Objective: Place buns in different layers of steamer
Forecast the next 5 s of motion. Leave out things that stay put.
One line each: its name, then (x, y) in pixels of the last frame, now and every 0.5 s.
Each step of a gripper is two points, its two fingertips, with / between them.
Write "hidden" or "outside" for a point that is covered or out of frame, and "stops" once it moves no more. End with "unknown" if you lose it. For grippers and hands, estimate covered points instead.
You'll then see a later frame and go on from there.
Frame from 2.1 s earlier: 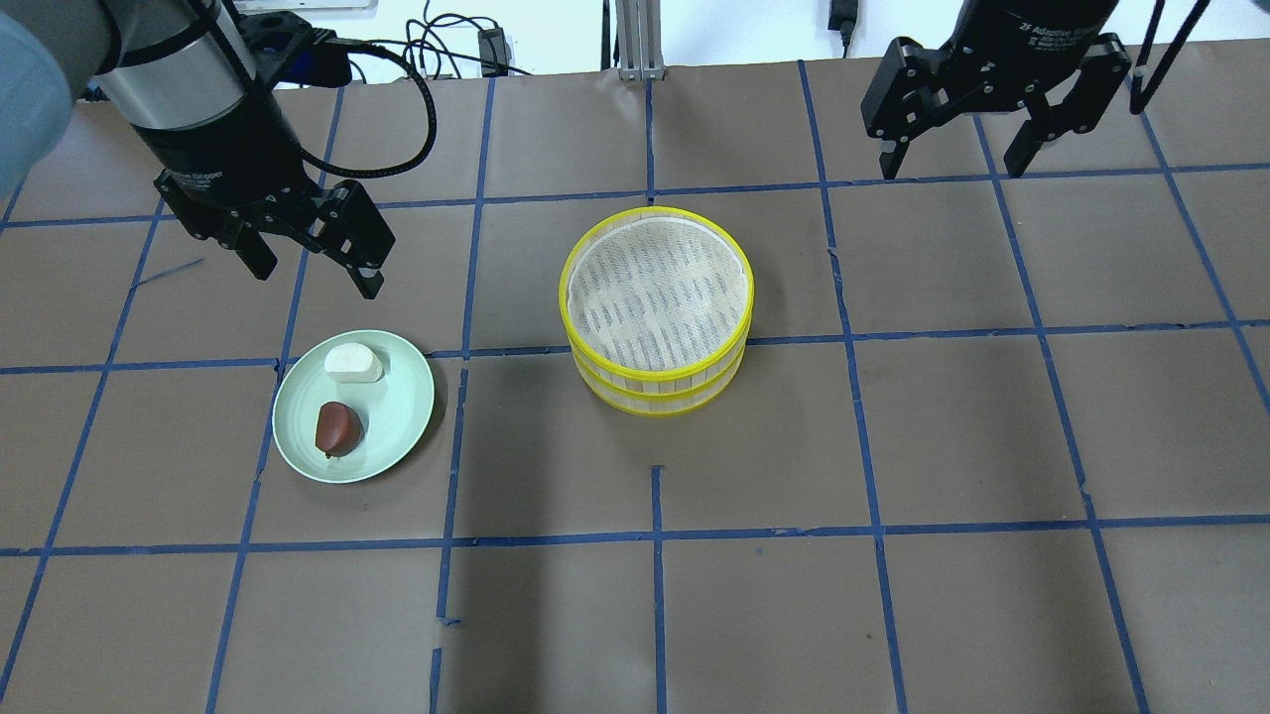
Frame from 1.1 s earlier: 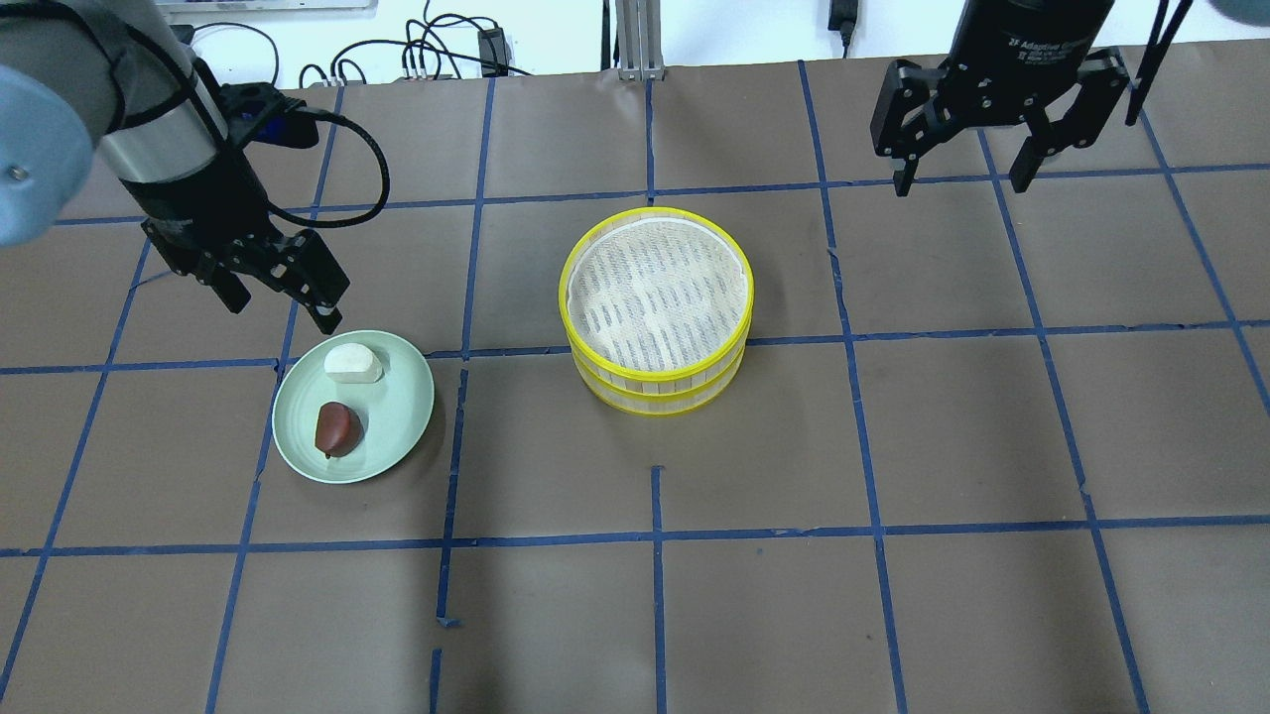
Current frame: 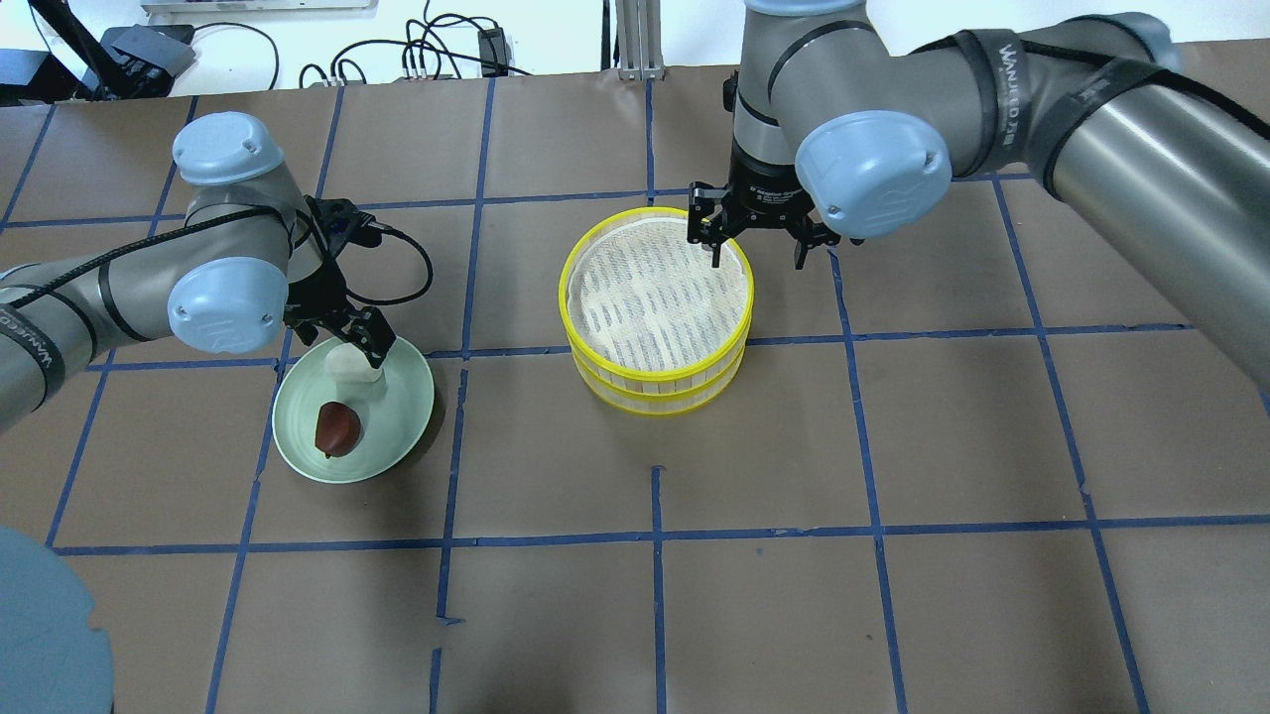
white bun: (353, 363) (351, 363) (344, 360) (344, 325) (394, 291) (501, 286) (590, 282) (620, 286) (649, 289) stops
upper yellow steamer layer: (657, 301) (657, 301) (657, 301) (655, 298) (679, 284) (801, 271) (899, 263) (908, 268) (916, 272) (903, 264) (818, 254)
robot's left gripper: (315, 343)/(377, 363) (329, 349)/(384, 366) (344, 352)/(366, 358) (343, 316)/(351, 318) (396, 276)/(404, 277) (478, 273)/(486, 273) (614, 263)/(620, 262) (637, 263)/(673, 253) (545, 253)/(614, 251) (386, 336)/(457, 343) (295, 428)/(366, 435)
robot's right gripper: (721, 259)/(797, 261) (707, 271)/(773, 273) (712, 281)/(768, 282) (737, 284)/(753, 285) (764, 276)/(771, 275) (890, 255)/(899, 254) (1014, 245)/(1022, 244) (1018, 255)/(1026, 254) (1019, 252)/(1027, 251) (1010, 245)/(1018, 244) (914, 238)/(922, 237)

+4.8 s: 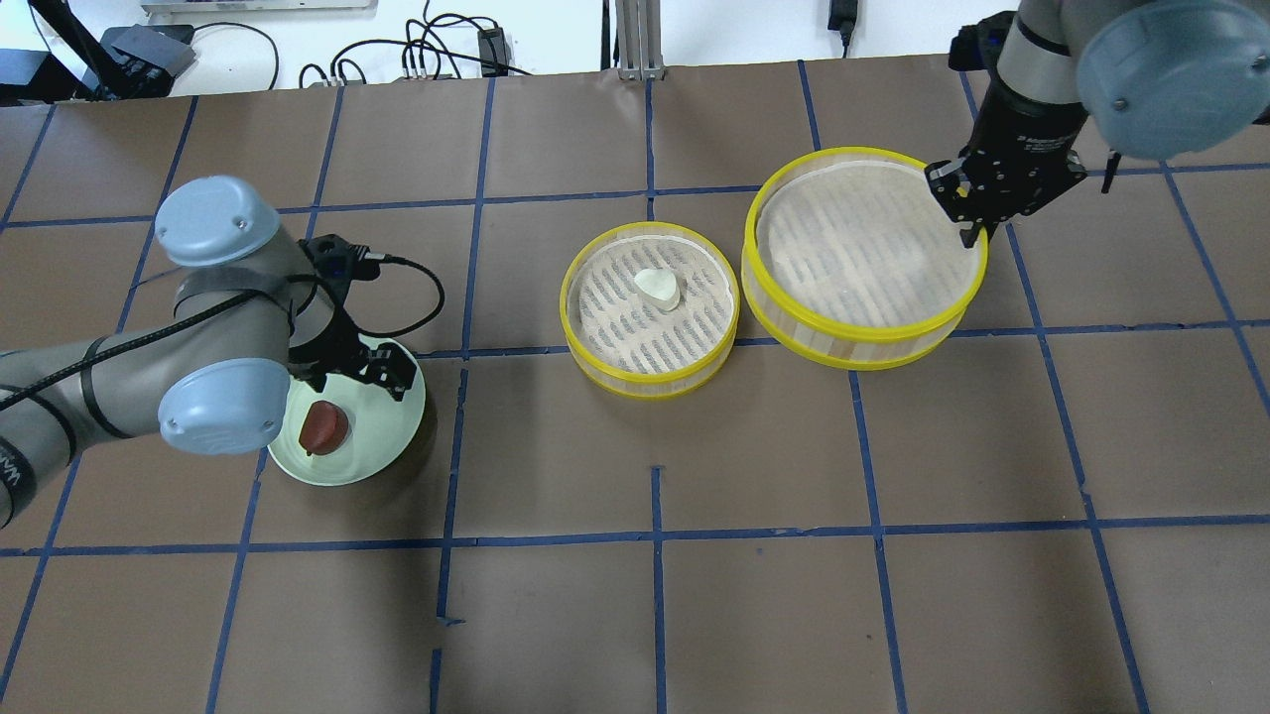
brown bun: (323, 426) (320, 430) (319, 430) (318, 430) (337, 395) (355, 354) (354, 321) (341, 307) (340, 301) (387, 281) (467, 244)
upper yellow steamer layer: (865, 258) (737, 247) (686, 258) (644, 271) (646, 283) stops
robot's left gripper: (317, 400)/(388, 407) (285, 446)/(354, 452) (285, 429)/(350, 434) (300, 433)/(344, 436) (326, 410)/(334, 411) (358, 333)/(366, 334) (341, 312)/(349, 313) (337, 306)/(345, 307) (336, 302)/(344, 303) (390, 280)/(397, 280) (459, 249)/(466, 250)
robot's right gripper: (954, 240)/(962, 239) (836, 240)/(844, 240) (754, 258)/(761, 259) (736, 273)/(743, 273) (740, 287)/(747, 288) (739, 286)/(746, 287) (737, 288)/(744, 289) (721, 283)/(761, 287) (779, 224)/(863, 225) (892, 212)/(997, 208) (899, 222)/(1005, 216)

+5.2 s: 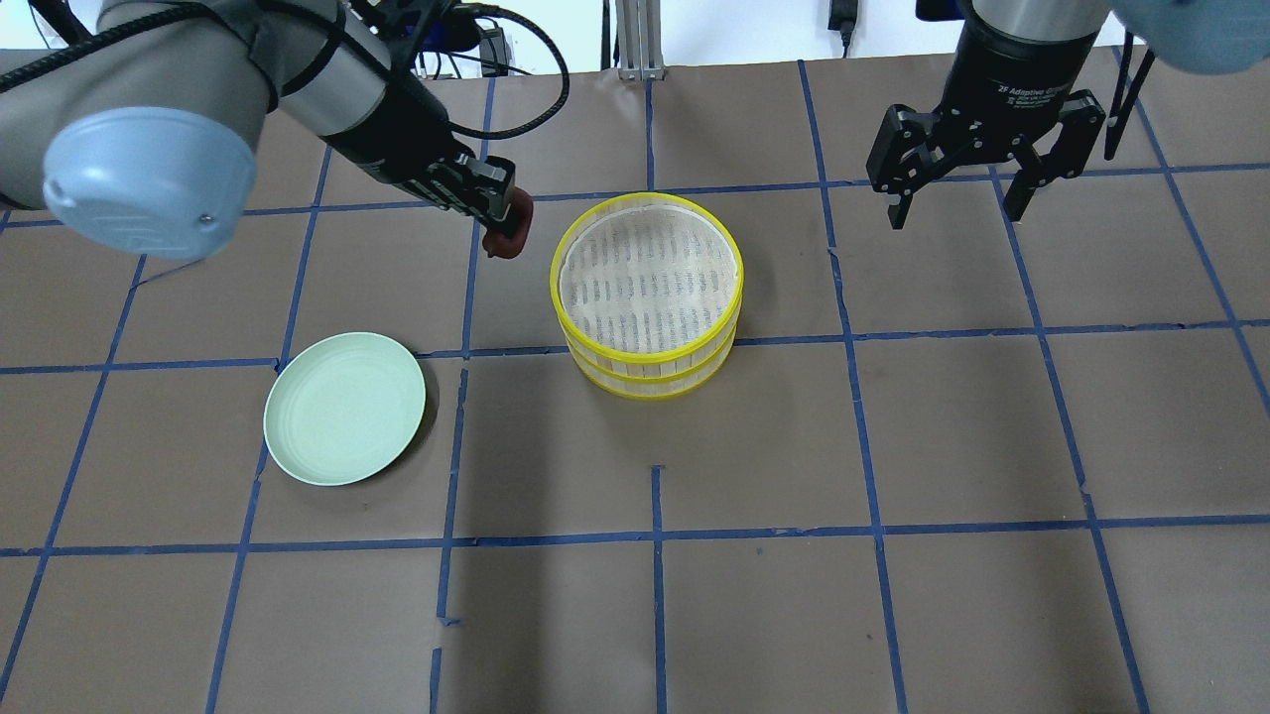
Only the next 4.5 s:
brown bun: (508, 224) (588, 188) (613, 185) (617, 186) (641, 212) (658, 265) (666, 288) stops
robot's left gripper: (504, 227)/(510, 228) (596, 189)/(602, 190) (610, 188)/(616, 190) (620, 188)/(626, 190) (635, 210)/(640, 213) (623, 247)/(661, 268) (612, 236)/(669, 267) (597, 208)/(658, 238) (450, 243)/(524, 268) (295, 307)/(386, 315)

